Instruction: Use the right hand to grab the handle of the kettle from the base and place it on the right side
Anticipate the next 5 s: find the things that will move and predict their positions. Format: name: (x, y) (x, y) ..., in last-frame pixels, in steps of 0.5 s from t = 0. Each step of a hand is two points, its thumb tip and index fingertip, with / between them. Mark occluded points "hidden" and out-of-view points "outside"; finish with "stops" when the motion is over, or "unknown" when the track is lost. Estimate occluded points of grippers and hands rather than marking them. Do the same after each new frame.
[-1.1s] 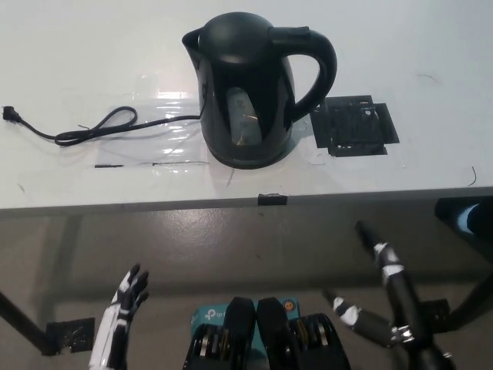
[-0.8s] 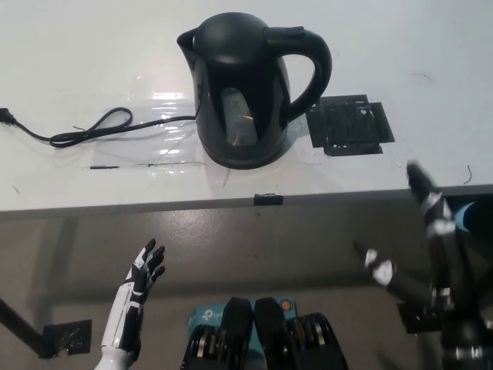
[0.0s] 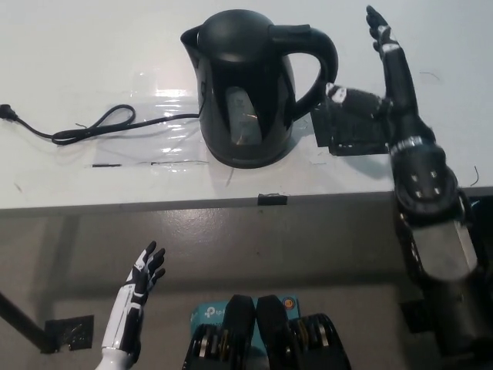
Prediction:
black electric kettle: (253, 86) (253, 86) (253, 85) (253, 85) (253, 82) (255, 72) (275, 33) (351, 5) (375, 17) (372, 43) (369, 57)
left hand: (136, 268)/(153, 242) (136, 274)/(154, 247) (135, 277)/(153, 251) (134, 277)/(153, 251) (135, 277)/(154, 251) (134, 275)/(153, 248) (133, 272)/(153, 246) (132, 271)/(151, 246) (131, 274)/(150, 249) (130, 278)/(149, 252) (128, 279)/(147, 254)
right hand: (327, 86)/(369, 7) (315, 63)/(360, 0) (307, 60)/(354, 2) (293, 47)/(338, 0) (297, 38)/(325, 0) (302, 34)/(311, 0) (330, 8)/(339, 0) (415, 1)/(427, 0) (436, 13)/(448, 0) (426, 32)/(439, 0) (418, 43)/(438, 0)

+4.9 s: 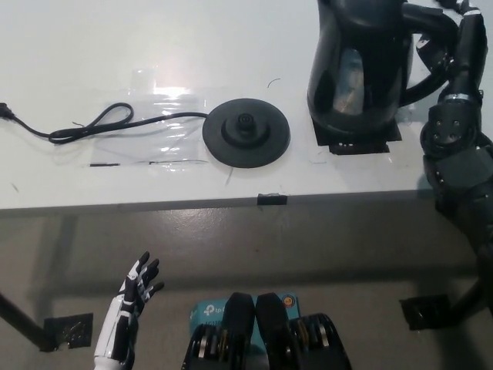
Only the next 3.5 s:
black electric kettle: (370, 55) (366, 65) (364, 68) (362, 73) (362, 74) (360, 75) stops
left hand: (129, 278)/(147, 253) (127, 282)/(146, 257) (126, 282)/(144, 257) (124, 282)/(143, 257) (124, 282)/(142, 257) (124, 279)/(143, 253) (131, 268)/(150, 243) (146, 281)/(166, 257)
right hand: (420, 42)/(436, 0) (409, 49)/(445, 0) (407, 55)/(429, 1) (406, 72)/(421, 3) (425, 71)/(449, 2) (417, 144)/(480, 45) (375, 297)/(434, 207) (357, 350)/(406, 274)

